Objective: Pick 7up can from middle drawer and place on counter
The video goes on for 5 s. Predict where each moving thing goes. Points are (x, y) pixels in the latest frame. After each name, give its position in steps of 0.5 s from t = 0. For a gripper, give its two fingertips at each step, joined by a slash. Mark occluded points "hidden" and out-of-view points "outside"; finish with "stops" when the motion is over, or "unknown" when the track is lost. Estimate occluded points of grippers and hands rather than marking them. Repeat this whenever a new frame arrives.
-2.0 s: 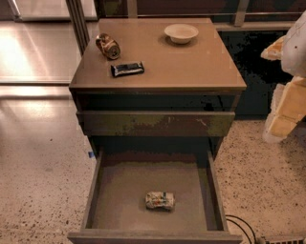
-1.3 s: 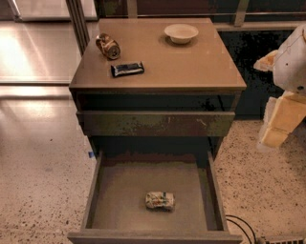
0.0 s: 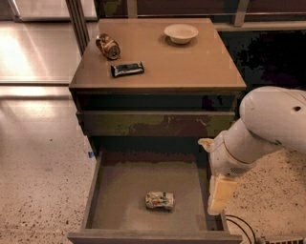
robot gripper: (199, 142)/(213, 213) (193, 145)/(206, 214) (186, 149)/(199, 216) (170, 157)/(181, 220) (158, 163)/(166, 224) (158, 165)/(166, 225) (158, 166)/(166, 226) (157, 168)/(165, 225) (156, 170)/(163, 223) (157, 172)/(162, 222) (158, 173)/(162, 222)

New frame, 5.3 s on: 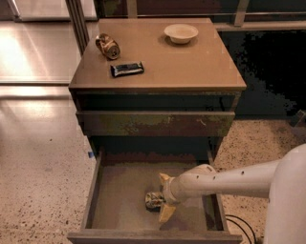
crumpled 7up can: (160, 201) (160, 201) (160, 201) (159, 200) (157, 198) (156, 195) (151, 185) (145, 171) (140, 154) (136, 136) (142, 117)
robot gripper: (160, 174)/(162, 222) (158, 173)/(161, 221) (157, 179)/(158, 215) (156, 185)/(156, 209) (155, 184)/(155, 207) (154, 183)/(154, 205) (149, 173)/(151, 196) (142, 158)/(146, 183) (137, 141)/(142, 167) (132, 122)/(137, 149) (140, 102)/(143, 130)

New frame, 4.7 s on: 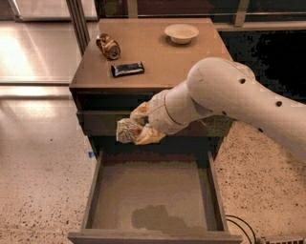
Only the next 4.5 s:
crumpled 7up can: (134, 130) (145, 107) (155, 78) (155, 75) (157, 67) (157, 63) (159, 64) (160, 68) stops
robot gripper: (131, 116)/(135, 143) (143, 93)/(146, 120) (153, 64)/(156, 91) (153, 61)/(156, 88) (156, 53)/(158, 79) (156, 50)/(158, 74) (158, 51)/(159, 75) (159, 56)/(159, 78) stops

